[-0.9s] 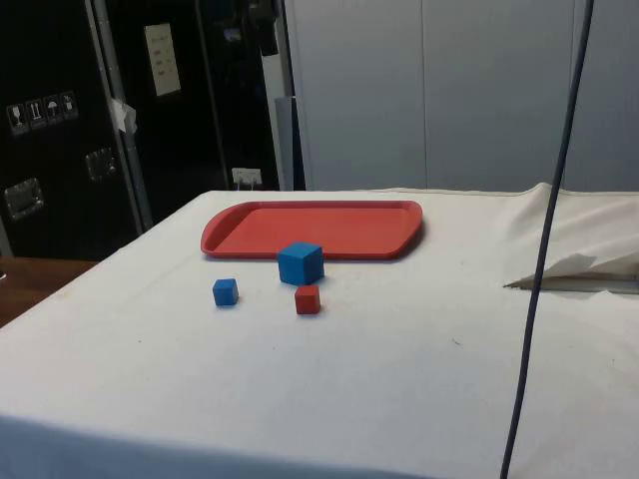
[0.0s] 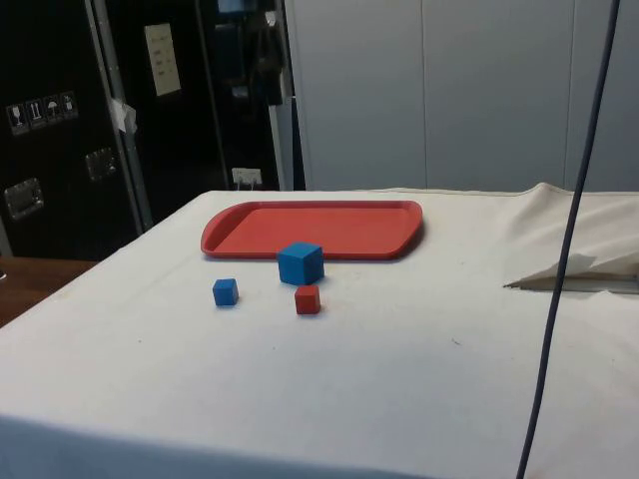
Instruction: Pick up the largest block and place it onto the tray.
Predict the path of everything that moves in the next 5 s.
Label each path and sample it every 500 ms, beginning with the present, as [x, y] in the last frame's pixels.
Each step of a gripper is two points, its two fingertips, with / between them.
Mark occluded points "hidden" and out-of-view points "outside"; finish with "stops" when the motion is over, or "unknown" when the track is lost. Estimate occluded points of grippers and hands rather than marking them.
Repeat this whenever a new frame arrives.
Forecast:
large blue cube: [301, 263] [301, 263] [301, 263] [301, 263] [301, 263] [301, 263] [301, 263] [301, 263] [299, 260] [296, 251] [293, 242]
black robot gripper: [243, 109]/[275, 103] [247, 143]/[279, 131] [259, 175]/[288, 158] [273, 203]/[299, 183] [279, 223]/[305, 201] [286, 244]/[312, 219] [285, 258]/[312, 232] [284, 267]/[313, 241] [286, 266]/[314, 241] [285, 259]/[309, 236] [283, 252]/[305, 231]

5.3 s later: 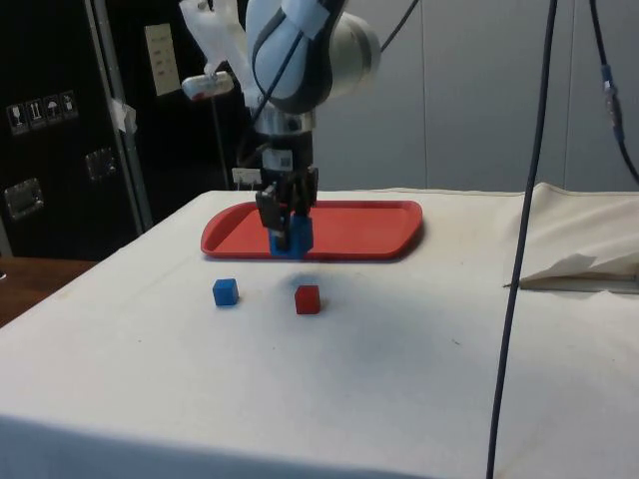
large blue cube: [291, 237] [280, 204] [272, 182] [271, 174] [286, 176] [299, 186] [308, 207] [312, 216] stops
black robot gripper: [283, 249]/[303, 228] [271, 216]/[292, 198] [263, 194]/[284, 177] [263, 186]/[282, 170] [278, 188]/[296, 172] [292, 197]/[309, 181] [301, 217]/[317, 200] [305, 225]/[320, 208] [303, 225]/[324, 205] [296, 210]/[322, 191] [291, 192]/[318, 177]

